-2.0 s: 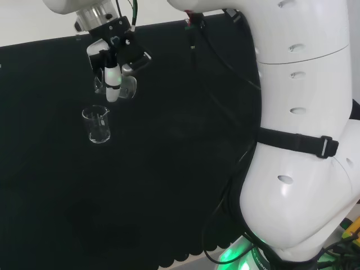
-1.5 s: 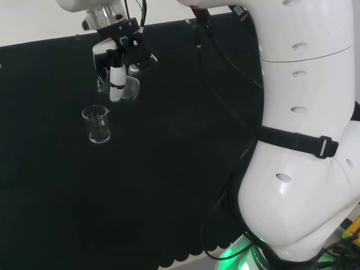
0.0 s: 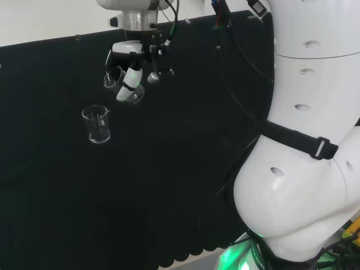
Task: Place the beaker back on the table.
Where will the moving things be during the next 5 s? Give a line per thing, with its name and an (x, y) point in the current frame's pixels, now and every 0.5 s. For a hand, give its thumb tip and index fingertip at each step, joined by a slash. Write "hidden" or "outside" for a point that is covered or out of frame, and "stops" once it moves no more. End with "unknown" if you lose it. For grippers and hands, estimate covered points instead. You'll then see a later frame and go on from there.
clear glass beaker: (124, 86) (126, 90) (128, 94) (131, 99) (132, 103) (131, 106) (133, 111) (134, 113) stops
five-fingered robot hand: (119, 99)/(110, 75) (120, 102)/(113, 78) (121, 106)/(116, 81) (123, 109)/(120, 85) (124, 112)/(122, 90) (123, 115)/(122, 94) (125, 120)/(124, 98) (127, 121)/(125, 100) stops

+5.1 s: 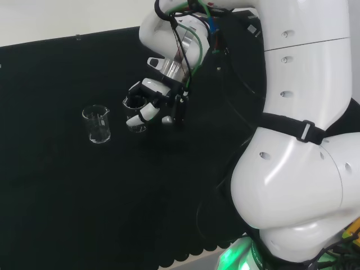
five-fingered robot hand: (128, 123)/(126, 101) (130, 126)/(126, 102) (131, 126)/(126, 103) (131, 126)/(123, 103) (130, 125)/(120, 102) (131, 124)/(116, 98) (130, 124)/(115, 99) (129, 122)/(114, 98) (130, 118)/(115, 93) (131, 111)/(117, 85) (136, 104)/(121, 76)

